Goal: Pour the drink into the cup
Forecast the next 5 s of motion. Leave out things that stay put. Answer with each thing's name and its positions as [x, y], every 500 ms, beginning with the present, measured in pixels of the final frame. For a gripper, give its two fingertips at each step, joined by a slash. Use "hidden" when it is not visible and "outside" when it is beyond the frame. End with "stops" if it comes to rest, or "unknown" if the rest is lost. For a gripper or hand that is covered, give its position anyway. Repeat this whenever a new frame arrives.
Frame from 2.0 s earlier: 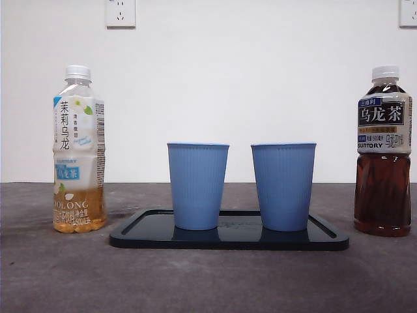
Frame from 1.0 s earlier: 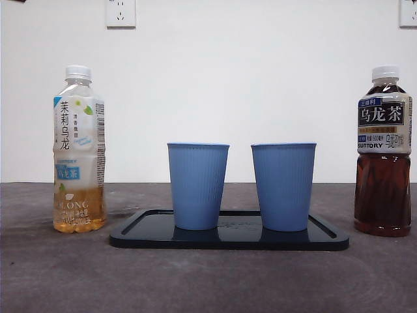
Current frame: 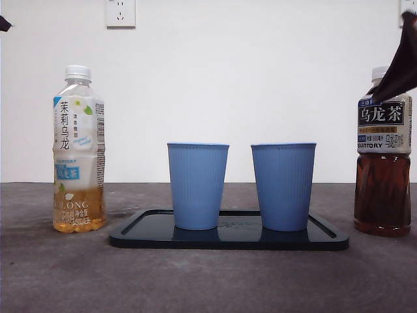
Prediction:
dark oolong tea bottle: [383, 153] [383, 153] [383, 153] [385, 153] [392, 142] [396, 112] [385, 119] [386, 112] [383, 105] [375, 115] [371, 111]
left gripper: [10, 27]/[0, 62] [13, 27]/[0, 62] [15, 26]/[0, 61] [16, 25]/[0, 61] [16, 26]/[0, 61] [17, 29]/[0, 63] [19, 29]/[0, 64] [16, 6]/[0, 45] [19, 0]/[0, 40] stops
right gripper: [373, 99]/[416, 119] [360, 120]/[416, 136] [342, 135]/[397, 147] [354, 138]/[386, 145] [359, 128]/[391, 135] [365, 112]/[392, 114] [370, 136]/[386, 129] [383, 140]/[389, 127] [382, 132]/[387, 120] [367, 140]/[378, 129] [343, 105]/[370, 106]

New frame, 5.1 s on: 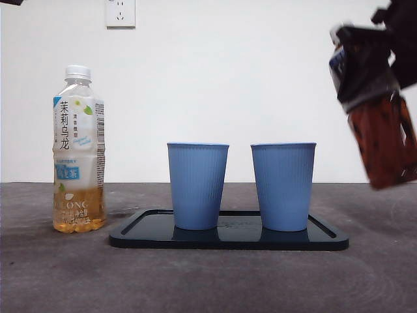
dark oolong tea bottle: [371, 110] [382, 135] [379, 146] [381, 152] stops
yellow jasmine tea bottle: [79, 151] [79, 151] [79, 151] [79, 151] [79, 151] [79, 151] [79, 151] [79, 151] [78, 143] [72, 126] [49, 117]
left gripper: [22, 2]/[0, 41] [37, 43]/[0, 76] [39, 48]/[0, 81] [38, 50]/[0, 82] [64, 43]/[12, 79] [80, 110]/[24, 127] [103, 123]/[51, 135] [109, 137]/[67, 144] [104, 134]/[75, 138] [99, 118]/[70, 122] [77, 114]/[52, 114]
right gripper: [339, 100]/[369, 102] [354, 125]/[384, 128] [351, 135]/[381, 139] [347, 129]/[397, 136] [395, 38]/[416, 62] outside outside outside outside outside outside

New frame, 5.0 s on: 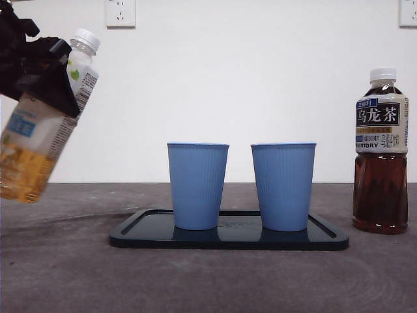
yellow jasmine tea bottle: [49, 118] [56, 98] [73, 97] [86, 109] [88, 106] [88, 101] [90, 99] [84, 113] [63, 89] [50, 94] [73, 121]
left gripper: [77, 114]/[52, 115] [82, 105]/[61, 107] [96, 110]/[79, 108] [106, 128]/[94, 122] [104, 128]/[97, 121] [96, 124]/[94, 118] [97, 123]/[96, 117] [106, 133]/[94, 126] [94, 95]/[69, 96] [81, 90]/[49, 92] [97, 118]/[66, 118]

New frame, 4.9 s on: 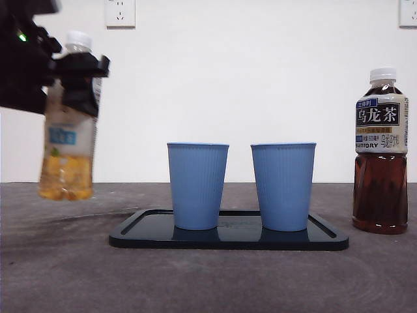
yellow jasmine tea bottle: [72, 117] [83, 147] [81, 150] [73, 151] stops
left gripper: [96, 115]/[65, 115] [107, 142]/[73, 142] [110, 142]/[67, 143] [106, 125]/[40, 128] [83, 11]/[13, 36] outside outside outside outside outside outside

